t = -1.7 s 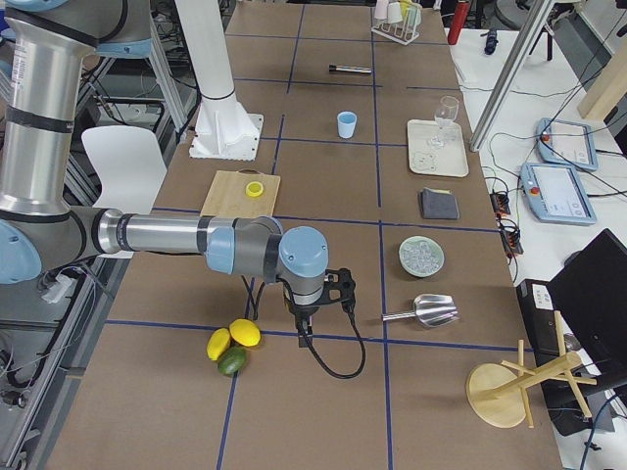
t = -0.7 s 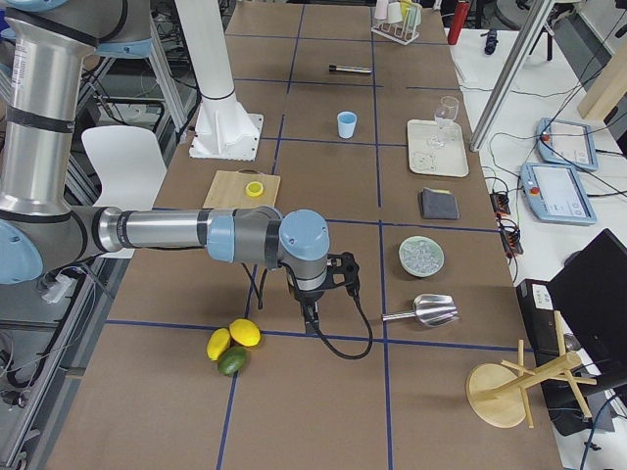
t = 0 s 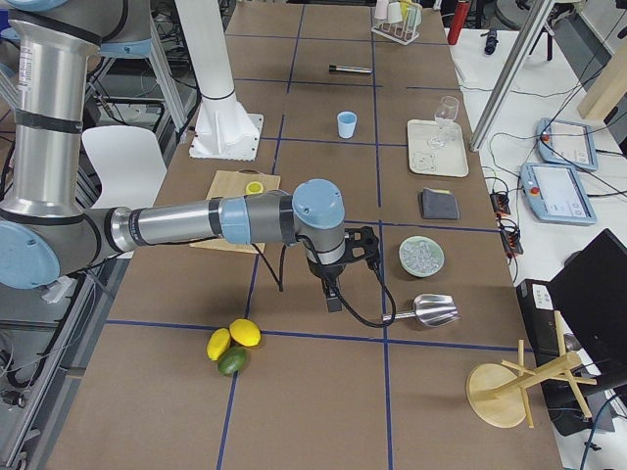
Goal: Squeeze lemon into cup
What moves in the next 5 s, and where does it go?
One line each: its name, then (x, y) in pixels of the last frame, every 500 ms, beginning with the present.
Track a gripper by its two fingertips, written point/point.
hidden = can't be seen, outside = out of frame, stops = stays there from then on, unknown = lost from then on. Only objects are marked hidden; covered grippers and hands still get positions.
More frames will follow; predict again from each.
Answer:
robot's right gripper: (328, 272)/(335, 307) (335, 259)/(346, 290) (329, 225)/(335, 253) (309, 191)/(310, 216) (291, 175)/(287, 196) (270, 173)/(265, 192) (264, 175)/(260, 193) (259, 179)/(255, 197) (256, 181)/(253, 199) stops

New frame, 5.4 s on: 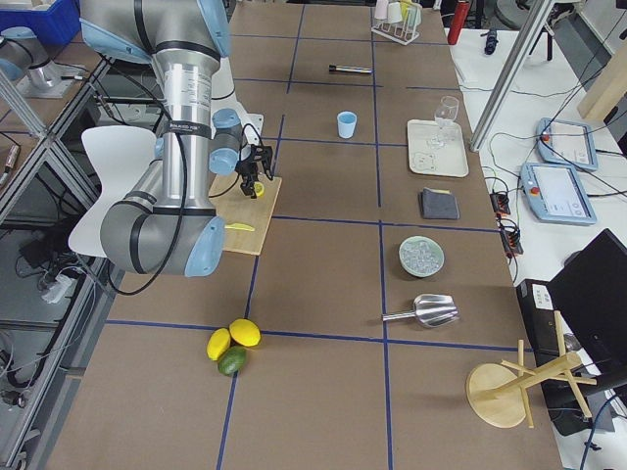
yellow lemon slice: (256, 188) (256, 186) (261, 179) (272, 164) (283, 149) (310, 129) (332, 116) (344, 111) (353, 107) (350, 109) hidden
robot's right gripper: (257, 186)/(254, 199) (258, 183)/(256, 195) (262, 179)/(260, 187) (269, 170)/(267, 176) (284, 146)/(282, 152) (312, 123)/(310, 128) (341, 108)/(340, 112) (355, 103)/(354, 107) (353, 106)/(352, 110) (351, 108)/(349, 113) (350, 102)/(347, 115)

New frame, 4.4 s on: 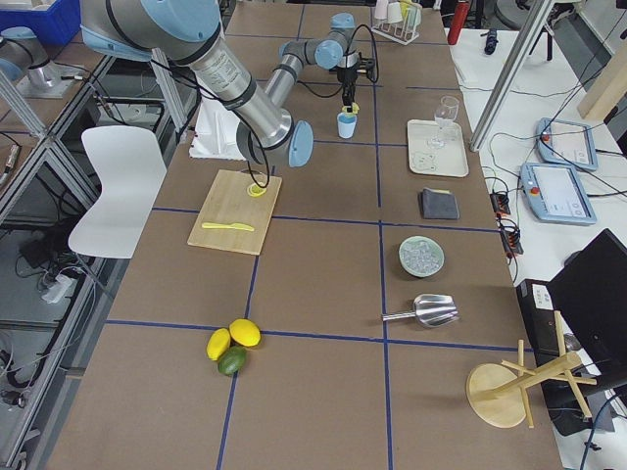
robot's left gripper: outside outside outside outside outside outside (379, 4)/(369, 11) (375, 28)/(370, 36) (366, 54)/(364, 61) (362, 68)/(360, 75) (361, 71)/(358, 78)
robot's right gripper: (351, 108)/(350, 112) (350, 103)/(347, 115) (355, 102)/(353, 115) (378, 121)/(381, 137) (396, 173)/(408, 192) (376, 258)/(389, 287) (345, 303)/(356, 338) (338, 309)/(348, 344) (337, 310)/(346, 346) (335, 312)/(344, 348) (334, 314)/(343, 350)

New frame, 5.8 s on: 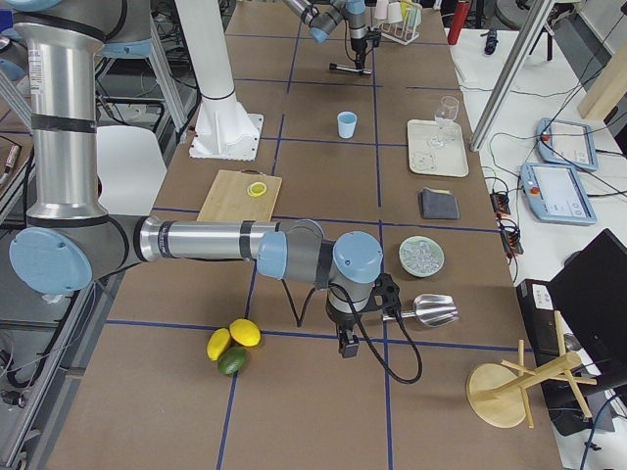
steel muddler with black tip: (350, 69) (361, 67) (373, 65) (376, 67) (371, 74) (363, 84) (351, 96) (354, 96) (360, 92) (356, 101) (352, 110)
robot's left gripper: (361, 76)/(359, 79) (363, 74)/(361, 77) (381, 73)/(378, 76) (394, 68)/(390, 71) (384, 69)/(379, 71) (369, 80)/(362, 81) (355, 95)/(348, 96) (358, 93)/(351, 94) (368, 84)/(362, 86) (367, 94)/(361, 96) (361, 102)/(355, 104)
robot's right gripper: (334, 314)/(343, 350) (334, 314)/(343, 350) (333, 316)/(342, 352) (332, 318)/(340, 354) (330, 320)/(338, 357) (330, 323)/(337, 360) (329, 326)/(335, 364) stops

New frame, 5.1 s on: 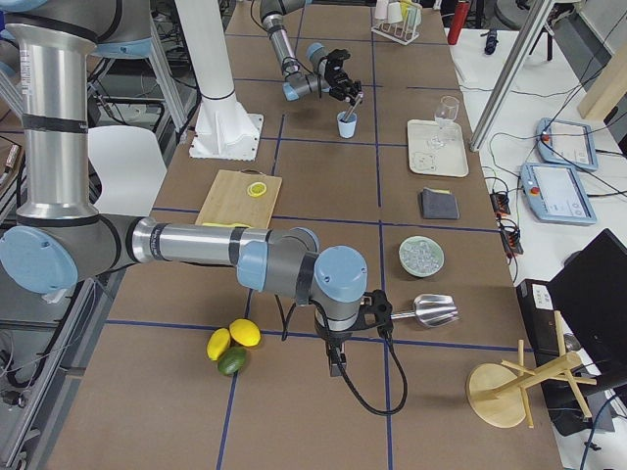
steel muddler with black tip: (351, 112) (354, 107) (358, 102) (358, 104) (354, 111) (363, 99) (373, 84) (370, 73) (366, 63) (362, 52) (357, 60)
robot's left gripper: (359, 105)/(353, 107) (358, 109)/(352, 111) (365, 97)/(360, 99) (367, 98)/(362, 100) (364, 108)/(358, 110) (367, 99)/(361, 102) (382, 79)/(376, 81) (392, 67)/(386, 69) (387, 57)/(383, 59) (375, 58)/(373, 61) (368, 68)/(368, 71)

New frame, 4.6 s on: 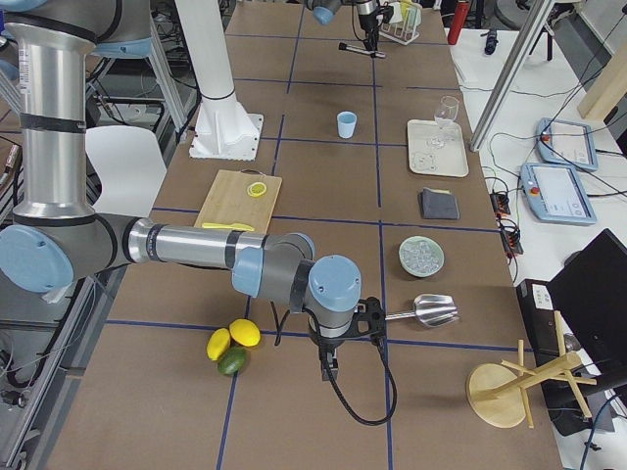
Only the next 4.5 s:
steel muddler with black tip: (362, 51) (357, 62) (353, 69) (351, 69) stops
robot's left gripper: (374, 59)/(372, 62) (367, 70)/(367, 73) (361, 74)/(361, 78) (358, 74)/(357, 77) (358, 74)/(357, 78) (360, 65)/(357, 75) (375, 31)/(369, 43) outside/(370, 3) outside outside/(346, 3)
robot's right gripper: (323, 331)/(327, 370) (328, 324)/(331, 362) (330, 320)/(334, 358) (332, 320)/(336, 357) (334, 319)/(338, 356) (334, 319)/(338, 356) stops

